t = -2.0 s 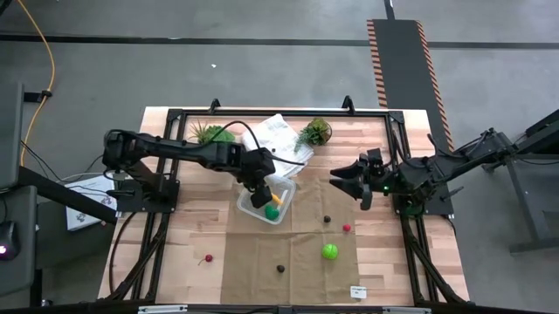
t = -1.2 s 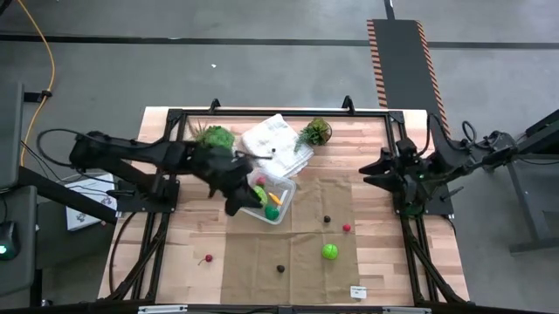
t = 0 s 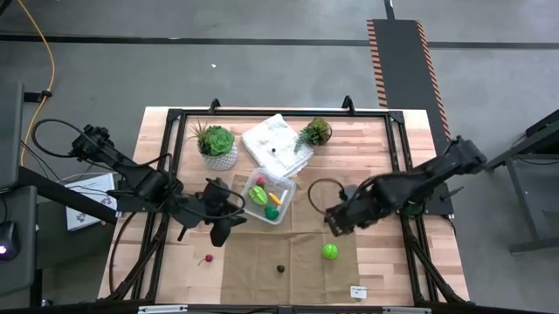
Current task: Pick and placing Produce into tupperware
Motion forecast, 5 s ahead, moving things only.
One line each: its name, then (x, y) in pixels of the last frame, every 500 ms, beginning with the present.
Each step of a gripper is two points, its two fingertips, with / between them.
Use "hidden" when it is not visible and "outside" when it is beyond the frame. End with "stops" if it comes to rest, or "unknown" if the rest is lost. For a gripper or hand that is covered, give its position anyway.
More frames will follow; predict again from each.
robot's left gripper: (244, 212)/(246, 220) (241, 212)/(243, 221) (241, 213)/(242, 223) (236, 214)/(237, 224) stops
robot's right gripper: (344, 229)/(355, 225) (331, 248)/(346, 249) (328, 249)/(345, 253) (325, 246)/(342, 250) (322, 247)/(338, 250) (319, 251)/(335, 255) (320, 250)/(336, 253) (320, 249)/(336, 252) (321, 249)/(334, 252) (320, 250)/(333, 253) (312, 250)/(325, 252)

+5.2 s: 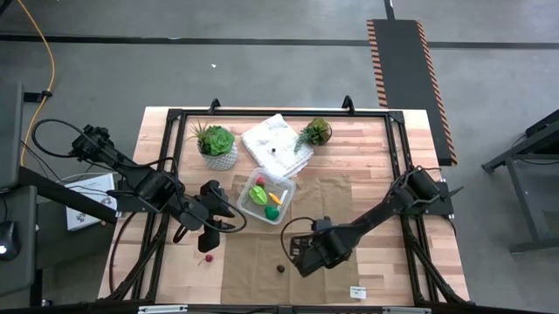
robot's right gripper: (306, 249)/(319, 251) (289, 249)/(302, 248) (268, 230)/(280, 228) (260, 216)/(272, 213) (257, 206)/(267, 201) (264, 187)/(272, 181) (269, 188)/(273, 178) (272, 180)/(275, 169) (273, 180)/(276, 168) (271, 191)/(274, 179) (272, 201)/(275, 190)

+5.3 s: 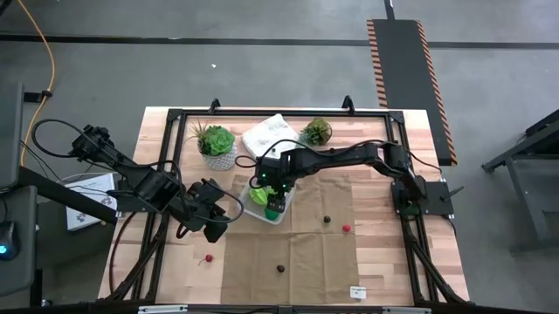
round light green fruit: (273, 191) (275, 196) (279, 202) stops
robot's right gripper: (272, 202)/(275, 190) (270, 201)/(274, 188) (268, 164)/(276, 153) (297, 157)/(306, 146) (324, 196)/(333, 185) (342, 214)/(353, 206) (349, 225)/(355, 211) (352, 232)/(351, 216) (347, 235)/(346, 220) stops

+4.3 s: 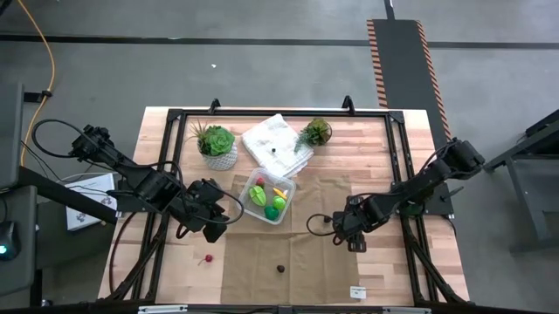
small red berry: hidden hidden hidden hidden hidden hidden hidden (317, 223) (305, 209) (290, 200) (281, 197)
robot's right gripper: (348, 236)/(348, 222) (346, 235)/(346, 223) (346, 234)/(347, 223) (347, 232)/(348, 221) (346, 232)/(347, 221) (346, 230)/(347, 224) (341, 233)/(341, 228) (323, 231)/(323, 226) (303, 212)/(305, 207) (287, 197)/(289, 192) (280, 192)/(281, 188)

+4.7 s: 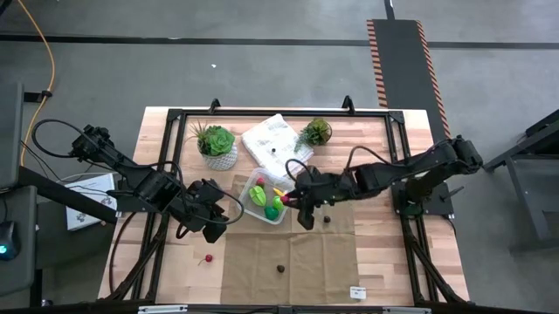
small red berry: (285, 199) (278, 195) (272, 192) hidden hidden hidden hidden hidden (269, 198) stops
robot's right gripper: (284, 202)/(285, 197) (276, 193)/(278, 189) (273, 197)/(275, 192) (271, 190)/(273, 185) (272, 193)/(274, 189) (271, 192)/(273, 188) (271, 193)/(274, 187) (267, 192)/(270, 186) (272, 180)/(275, 173) (291, 170)/(295, 163) (309, 192)/(313, 187)

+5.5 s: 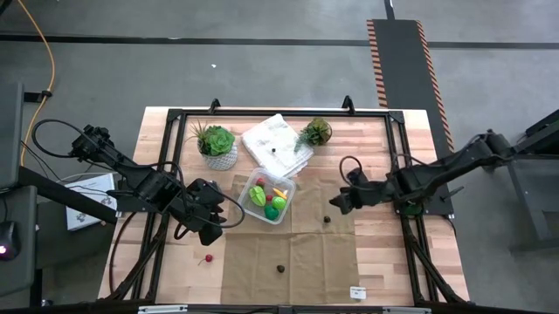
robot's right gripper: (328, 201)/(333, 200) (337, 213)/(343, 211) (328, 220)/(334, 215) (332, 224)/(333, 216) (328, 222)/(327, 214) stops

